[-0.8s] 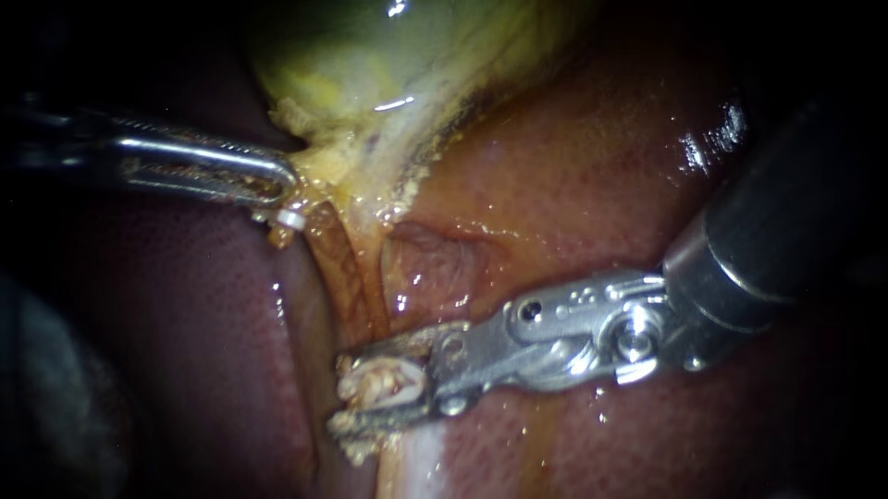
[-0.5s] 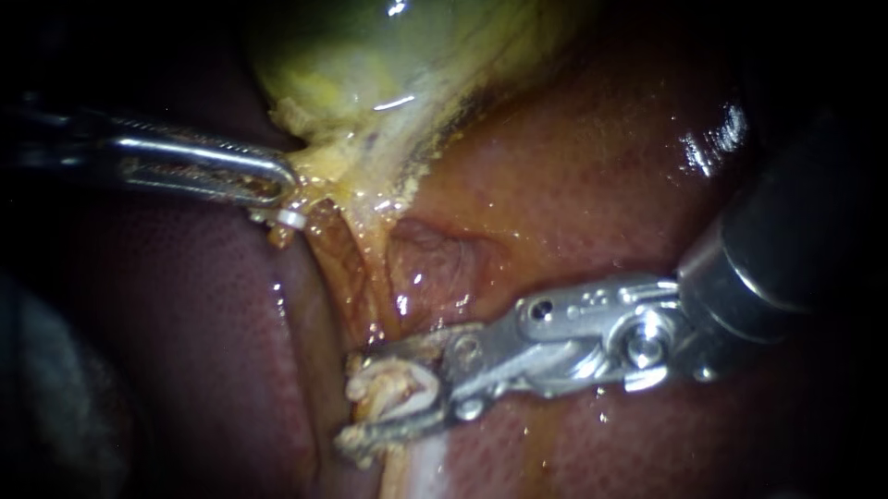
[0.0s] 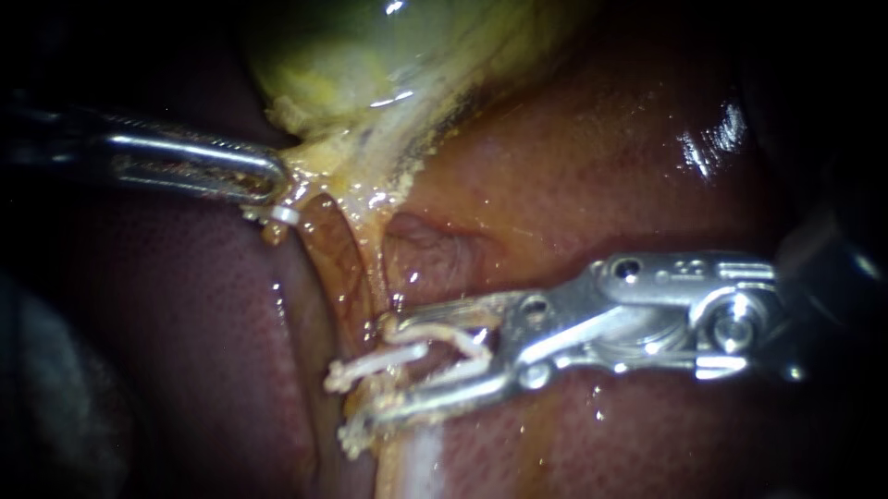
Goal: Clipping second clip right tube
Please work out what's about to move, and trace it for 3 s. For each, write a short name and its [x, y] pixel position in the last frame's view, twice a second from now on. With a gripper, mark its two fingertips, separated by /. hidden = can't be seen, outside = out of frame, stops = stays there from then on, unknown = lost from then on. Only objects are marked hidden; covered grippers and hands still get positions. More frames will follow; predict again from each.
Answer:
white surgical clip: [444, 356] [472, 326] [419, 346] [374, 364] [363, 372] [354, 374] [344, 376]
thin tissue tube: [380, 305] [377, 305] [371, 305] [365, 305] [360, 308] [355, 308] [351, 309]
right gripper: [384, 324]/[354, 421] [419, 295]/[401, 377] [365, 316]/[348, 392] [319, 335]/[304, 407] [307, 346]/[295, 416] [295, 358]/[286, 411] [283, 370]/[276, 406]

